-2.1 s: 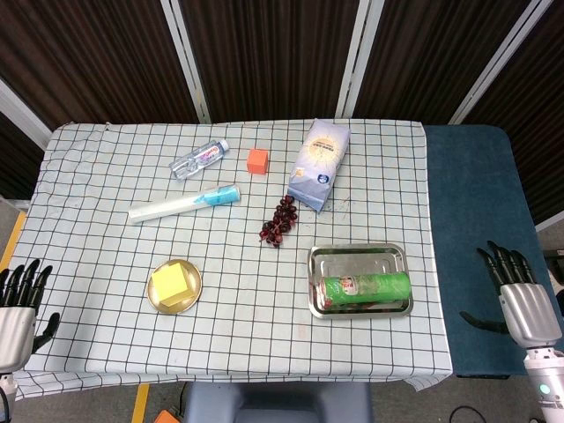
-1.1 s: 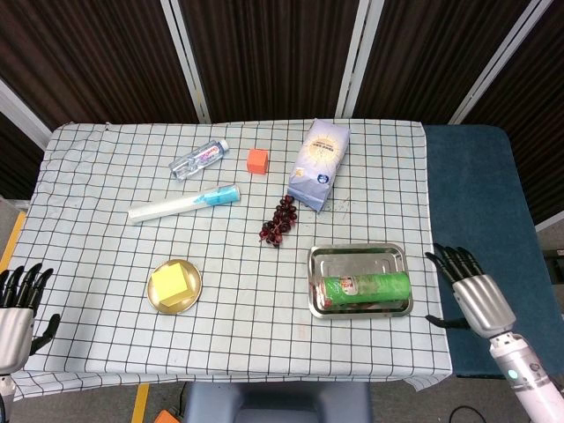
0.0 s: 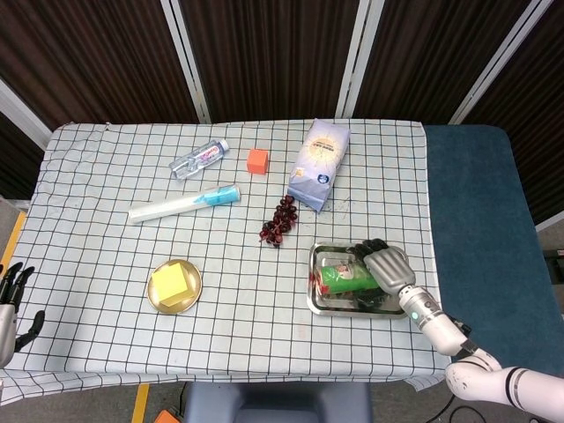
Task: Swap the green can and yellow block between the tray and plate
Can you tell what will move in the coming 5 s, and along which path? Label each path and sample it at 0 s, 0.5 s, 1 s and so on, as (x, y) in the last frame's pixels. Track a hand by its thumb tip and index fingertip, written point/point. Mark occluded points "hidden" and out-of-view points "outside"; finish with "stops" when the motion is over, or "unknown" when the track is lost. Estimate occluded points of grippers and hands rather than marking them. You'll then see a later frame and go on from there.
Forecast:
green can: (360, 278) (352, 272) (307, 262) (259, 258) (246, 255) stops
left robot hand: (41, 312)/(34, 269) (41, 313)/(34, 270) (45, 313)/(38, 270) (49, 314)/(44, 271) (50, 314)/(44, 271) (50, 314)/(45, 271) (61, 316)/(57, 271) (97, 317)/(99, 271) (145, 317)/(154, 270) (168, 309)/(179, 265) (171, 302)/(181, 259)
right robot hand: (356, 295)/(348, 250) (341, 288)/(338, 249) (294, 277)/(291, 240) (249, 273)/(243, 237) (238, 270)/(228, 230) (243, 273)/(222, 225) (316, 279)/(300, 224) (428, 291)/(432, 232) (455, 291)/(477, 232) (455, 296)/(478, 236) (453, 296)/(474, 237)

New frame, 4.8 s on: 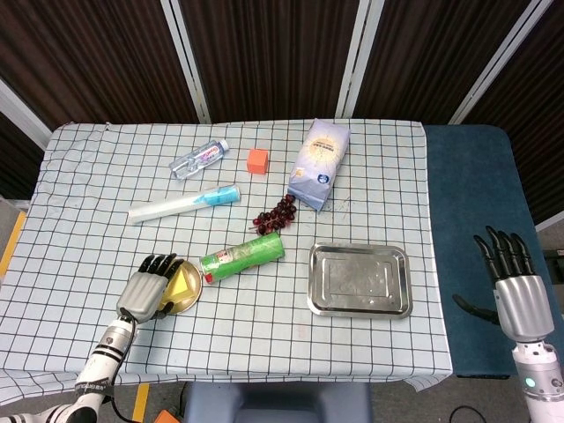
yellow block: (172, 285) (172, 282) (180, 285) (210, 310) (244, 320) (251, 317) stops
left robot hand: (172, 304)/(182, 261) (170, 300)/(180, 256) (179, 303)/(188, 258) (204, 330)/(219, 287) (238, 338)/(256, 298) (243, 338)/(265, 298) (211, 319)/(230, 277) (212, 295)/(230, 252) (236, 285)/(254, 245) (244, 280)/(262, 241) (242, 275)/(259, 236)
right robot hand: (454, 296)/(475, 236) (452, 297)/(472, 237) (451, 298)/(471, 238) (454, 300)/(477, 240) (457, 303)/(482, 241) (460, 301)/(489, 239) (457, 303)/(484, 241) stops

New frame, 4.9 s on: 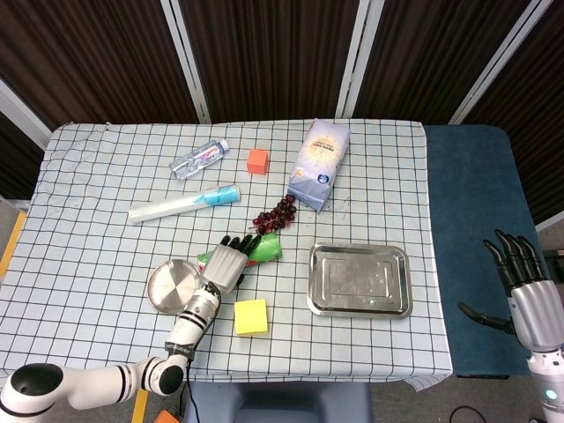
green can: (240, 256) (234, 256) (211, 262) (181, 273) (174, 276) (171, 279) stops
yellow block: (251, 317) (251, 317) (251, 317) (251, 317) (251, 317) (251, 317) (251, 317) (251, 317) (251, 317) (251, 315) (273, 300)
left robot hand: (243, 276)/(260, 236) (238, 273)/(254, 235) (215, 277)/(229, 238) (183, 290)/(195, 249) (177, 293)/(189, 253) (155, 292)/(166, 249) (110, 296)/(114, 252) (72, 301)/(70, 256) (64, 302)/(62, 257) stops
right robot hand: (458, 304)/(485, 241) (458, 305)/(484, 241) (458, 304)/(483, 241) (457, 304)/(482, 241) (457, 303)/(482, 240) (456, 302)/(480, 240) (431, 303)/(443, 240) (355, 320)/(342, 260) (286, 341)/(259, 286) (261, 340)/(239, 293) (275, 319)/(263, 279)

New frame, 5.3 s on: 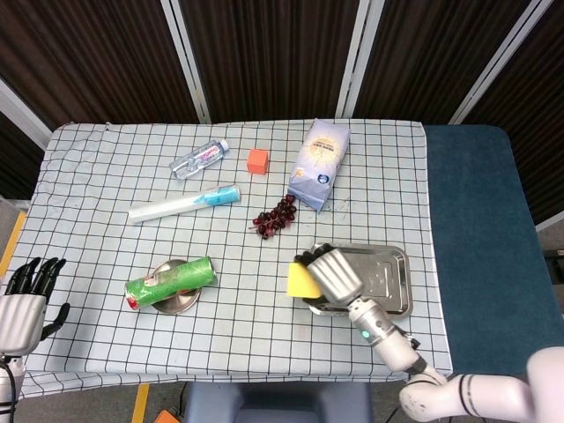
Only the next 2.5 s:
yellow block: (305, 280) (370, 277) (378, 279) stops
left robot hand: (67, 305)/(64, 261) (61, 303)/(58, 259) (62, 304)/(59, 260) (62, 304)/(58, 260) (59, 304)/(52, 259) (61, 305)/(56, 261)
right robot hand: (304, 300)/(296, 258) (368, 297)/(364, 255) (399, 293)/(399, 239) (435, 286)/(448, 224) (477, 281)/(508, 222) (473, 283)/(503, 223)

